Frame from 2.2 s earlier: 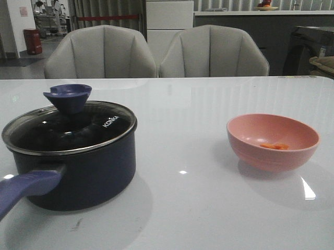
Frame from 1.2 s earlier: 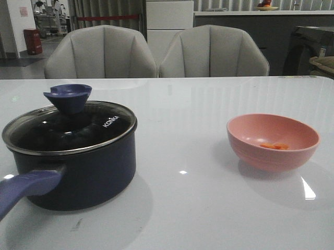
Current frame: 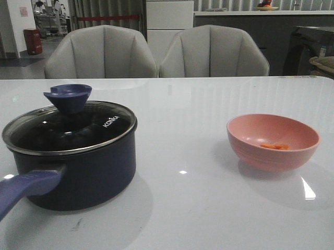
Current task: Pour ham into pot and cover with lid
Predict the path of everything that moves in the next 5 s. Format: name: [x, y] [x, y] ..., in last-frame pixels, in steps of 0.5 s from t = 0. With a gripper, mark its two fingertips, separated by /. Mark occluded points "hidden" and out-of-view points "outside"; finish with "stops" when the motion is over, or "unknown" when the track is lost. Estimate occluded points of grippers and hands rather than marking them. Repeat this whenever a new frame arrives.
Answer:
left gripper: outside outside outside [37, 84]/[87, 85] [49, 99]/[101, 100] [51, 107]/[102, 107] [49, 108]/[101, 108] [51, 108]/[101, 108] [53, 108]/[100, 108] [53, 109]/[100, 109] [54, 105]/[100, 107]

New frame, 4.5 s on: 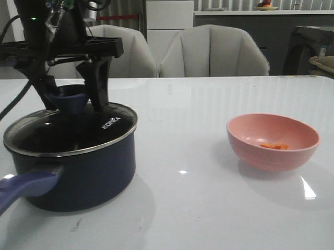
glass lid with blue knob: [70, 124] [70, 121] [71, 113] [23, 82] hidden hidden hidden hidden hidden hidden hidden
left gripper: [53, 109]/[100, 109] [54, 105]/[100, 107] [55, 96]/[100, 98] outside outside outside outside outside outside outside outside

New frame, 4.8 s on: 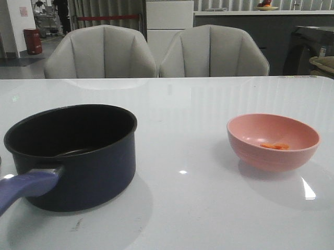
pink bowl: [273, 142] [273, 142] [273, 142] [273, 142] [273, 141] [272, 140] [260, 116] [169, 68] [76, 36] [52, 16] [46, 13]
orange ham slices: [275, 148] [275, 148] [275, 148] [275, 148] [275, 148] [275, 147] [265, 125] [175, 90] [84, 70] [61, 53] [68, 101]
right gripper: outside outside outside outside [309, 120]/[331, 123] [300, 133]/[317, 137] [282, 118]/[295, 122] [188, 60]/[205, 69] [93, 28]/[113, 39] [67, 28]/[82, 38] [64, 32]/[79, 44]

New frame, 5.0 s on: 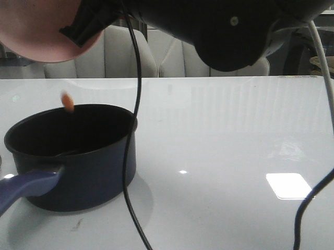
pink bowl: [46, 13] [82, 22] [156, 39] [224, 63] [267, 111] [275, 141] [275, 156] stops
right gripper: [64, 32]/[79, 44] [87, 24]/[102, 30] [169, 41]/[184, 47] [244, 64]/[259, 69] [289, 113]/[302, 118] [291, 112]/[314, 115] [279, 73]/[313, 75] outside outside outside outside

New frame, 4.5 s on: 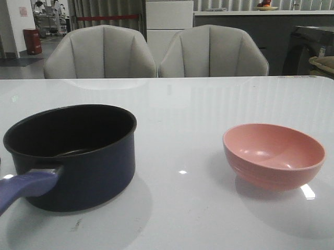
glass lid with blue knob: hidden hidden hidden hidden hidden hidden hidden hidden hidden [11, 95] [38, 104]

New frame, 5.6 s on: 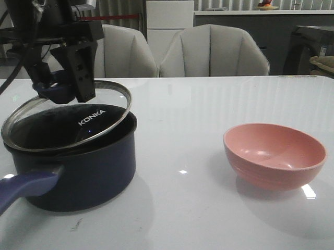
glass lid with blue knob: [67, 113] [70, 117] [72, 121] stops
left gripper: [46, 96]/[85, 99] [51, 102]/[91, 105] [53, 108]/[95, 110] [42, 112]/[87, 117] [27, 95]/[74, 102] outside outside outside outside outside outside

